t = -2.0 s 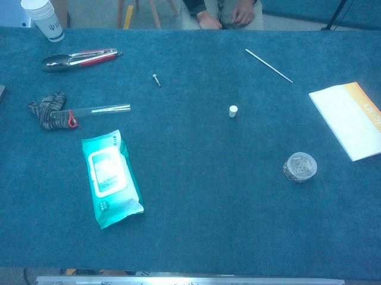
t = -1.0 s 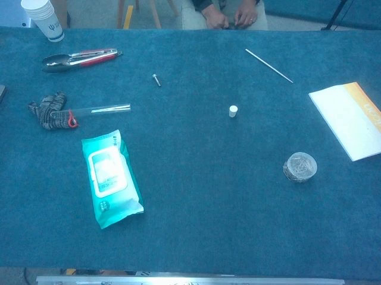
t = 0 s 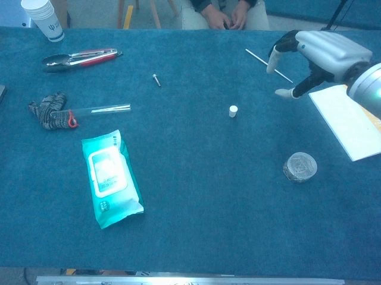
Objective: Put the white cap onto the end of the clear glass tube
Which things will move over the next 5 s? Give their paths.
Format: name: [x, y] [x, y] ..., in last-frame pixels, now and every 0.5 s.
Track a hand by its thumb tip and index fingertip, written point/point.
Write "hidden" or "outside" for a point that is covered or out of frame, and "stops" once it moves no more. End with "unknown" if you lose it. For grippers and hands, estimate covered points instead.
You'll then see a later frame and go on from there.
white cap: [233, 111] [233, 111] [233, 111] [233, 111] [233, 111] [232, 111] [230, 108] [239, 84] [257, 53] [269, 39] [276, 36]
left robot hand: outside outside outside outside outside outside outside outside outside [65, 106]/[74, 83] [80, 108]/[87, 89]
right robot hand: [276, 92]/[269, 72] [255, 106]/[249, 90] [243, 112]/[238, 99] [234, 113]/[231, 104] [234, 114]/[232, 106] [232, 114]/[231, 107] [230, 111]/[230, 103] [238, 88]/[238, 78] [257, 56]/[256, 45] [270, 43]/[269, 31] [277, 40]/[275, 28]
human hand on the left: [230, 24]/[224, 30] [231, 19]/[227, 27] [232, 13]/[232, 23] [230, 22]/[224, 29] [230, 23]/[223, 29] [229, 25]/[223, 30] [228, 24]/[222, 30] [226, 24]/[221, 30] [225, 24]/[222, 29] [222, 19]/[223, 26] [223, 17]/[224, 26]
human hand on the right: [232, 24]/[233, 28] [229, 19]/[226, 26] [226, 7]/[225, 18] [230, 18]/[231, 27] [227, 17]/[224, 26] [229, 19]/[229, 28] [229, 19]/[227, 27] [227, 19]/[225, 26] [226, 19]/[227, 28] [221, 16]/[225, 28] [218, 15]/[225, 28]

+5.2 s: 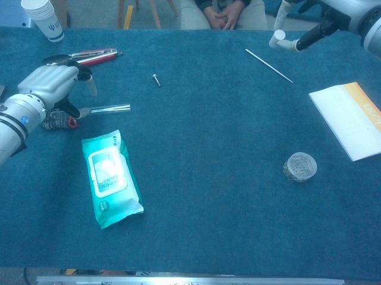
white cap: [277, 39] [283, 40] [286, 41] [288, 40] [289, 38] [289, 33] [281, 24] [255, 19] [222, 28] [197, 37] [187, 42]
clear glass tube: [90, 111] [90, 111] [93, 110] [96, 110] [102, 111] [112, 107] [125, 98] [137, 89] [143, 82] [146, 76] [149, 78]
left robot hand: [90, 110]/[95, 94] [93, 113]/[96, 100] [95, 114]/[97, 104] [99, 116]/[100, 107] [105, 116]/[106, 107] [113, 112]/[114, 103] [124, 104]/[125, 94] [135, 97]/[136, 86] [140, 91]/[141, 79] [143, 86]/[143, 74] [146, 88]/[147, 77]
right robot hand: [279, 42]/[276, 30] [284, 45]/[282, 33] [287, 45]/[285, 33] [289, 44]/[287, 32] [290, 41]/[289, 30] [290, 37]/[289, 25] [282, 28]/[280, 15] [257, 25]/[255, 10] [224, 34]/[222, 18] [200, 42]/[197, 27] [189, 47]/[187, 32]
human hand on the left: [224, 17]/[224, 26] [224, 17]/[226, 26] [225, 20]/[222, 28] [226, 21]/[221, 29] stops
human hand on the right: [218, 15]/[225, 28] [218, 17]/[227, 28] [220, 20]/[226, 29] [222, 19]/[224, 28] [224, 22]/[227, 29] [224, 25]/[229, 30] stops

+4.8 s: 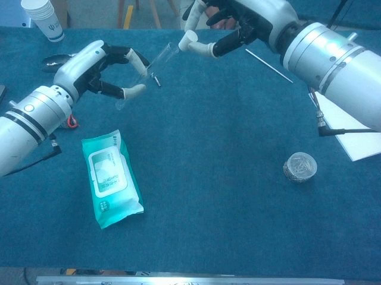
white cap: [188, 40] [185, 43] [183, 48] [183, 51] [182, 53] [181, 55] [179, 58] [176, 64] [168, 88] [153, 104] [154, 120]
clear glass tube: [147, 77] [151, 80] [153, 83] [154, 83] [153, 84] [153, 86] [150, 86] [143, 84] [128, 90] [116, 103] [117, 115]
left robot hand: [145, 87]/[145, 75] [149, 91]/[149, 79] [151, 93]/[152, 82] [152, 93]/[152, 82] [152, 92]/[152, 81] [153, 93]/[153, 82] [150, 91]/[149, 80] [142, 90]/[142, 80] [124, 96]/[125, 86] [111, 107]/[113, 98] [116, 119]/[118, 109]
right robot hand: [190, 45]/[188, 31] [187, 49]/[185, 34] [186, 53]/[184, 39] [185, 56]/[183, 42] [184, 57]/[183, 44] [183, 59]/[182, 46] [181, 62]/[179, 48] [183, 59]/[175, 40] [196, 44]/[186, 19] [230, 22]/[226, 0] [261, 9]/[258, 0]

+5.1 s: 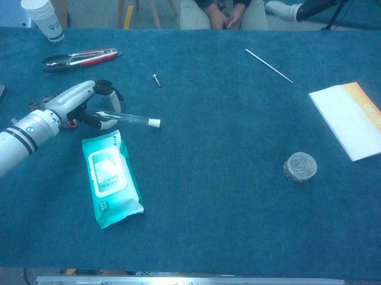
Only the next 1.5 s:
left robot hand: [117, 121]/[118, 112] [110, 118]/[121, 88] [43, 87]/[49, 45] outside
right robot hand: [267, 6]/[265, 0] [289, 3]/[289, 0] [357, 35]/[347, 2] outside

